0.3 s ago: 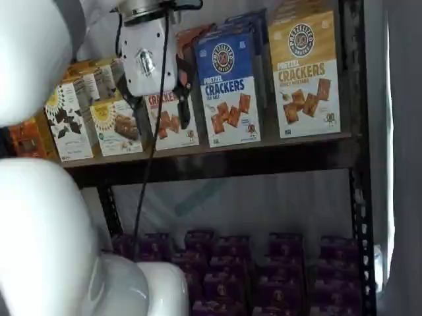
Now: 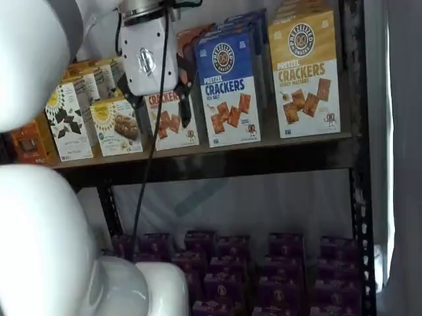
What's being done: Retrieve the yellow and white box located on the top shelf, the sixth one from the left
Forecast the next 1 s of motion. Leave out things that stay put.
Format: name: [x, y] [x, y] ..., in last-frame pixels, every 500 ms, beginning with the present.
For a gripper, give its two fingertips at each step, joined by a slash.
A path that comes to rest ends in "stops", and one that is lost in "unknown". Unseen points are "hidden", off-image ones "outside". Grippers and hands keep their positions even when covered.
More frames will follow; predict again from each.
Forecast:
white gripper with black fingers: [145, 136]/[185, 128] [162, 138]/[202, 126] [185, 130]/[226, 120]

